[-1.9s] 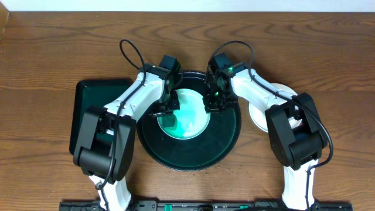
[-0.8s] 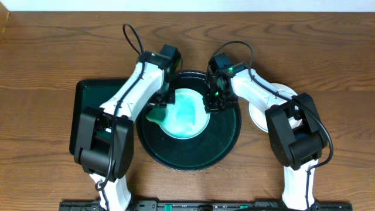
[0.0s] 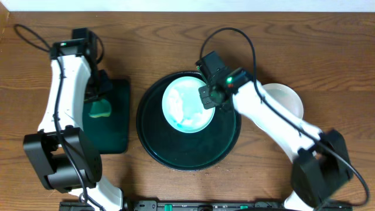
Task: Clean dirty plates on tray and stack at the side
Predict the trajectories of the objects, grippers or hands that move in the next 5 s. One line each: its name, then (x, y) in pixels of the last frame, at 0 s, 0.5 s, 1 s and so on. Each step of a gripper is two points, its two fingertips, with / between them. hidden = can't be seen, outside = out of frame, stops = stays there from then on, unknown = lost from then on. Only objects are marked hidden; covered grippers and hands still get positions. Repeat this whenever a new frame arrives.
light green plate: (189, 104) (183, 86) (187, 78) (216, 76) (246, 80) (278, 102) (276, 107) stops
green sponge: (100, 108) (93, 109) (93, 109) (93, 109) (93, 109) (93, 109) (93, 110) (96, 115) (108, 126) stops
robot's left gripper: (96, 99)/(98, 98) (88, 101)/(90, 100) (88, 101)/(90, 100) (88, 101)/(90, 100) (88, 101)/(90, 100) (88, 101)/(90, 100) (88, 101)/(90, 100) (94, 106)/(95, 106) (98, 121)/(110, 117) (91, 100)/(113, 92) (90, 99)/(112, 91)
robot's right gripper: (212, 96)/(212, 96) (204, 82)/(204, 82) (202, 74)/(202, 74) (201, 87)/(201, 87) (292, 82)/(292, 82) (304, 112)/(304, 112) (293, 111)/(306, 117) (268, 83)/(291, 85) (260, 82)/(283, 82) (261, 82)/(292, 82) (285, 78)/(325, 75)

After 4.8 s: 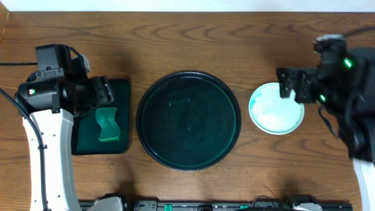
robot's left gripper: (90, 99)/(112, 91) (90, 99)/(112, 91) (90, 99)/(112, 91) (90, 99)/(112, 91) (90, 99)/(112, 91) (90, 99)/(112, 91) (90, 99)/(112, 91) (99, 78)/(123, 77) (105, 110)/(129, 111) (104, 120)/(128, 119) (104, 120)/(128, 120)
robot's right gripper: (279, 71)/(316, 69) (292, 90)/(334, 87) (303, 84)/(346, 85) (284, 114)/(318, 115) (279, 119)/(311, 120) stops

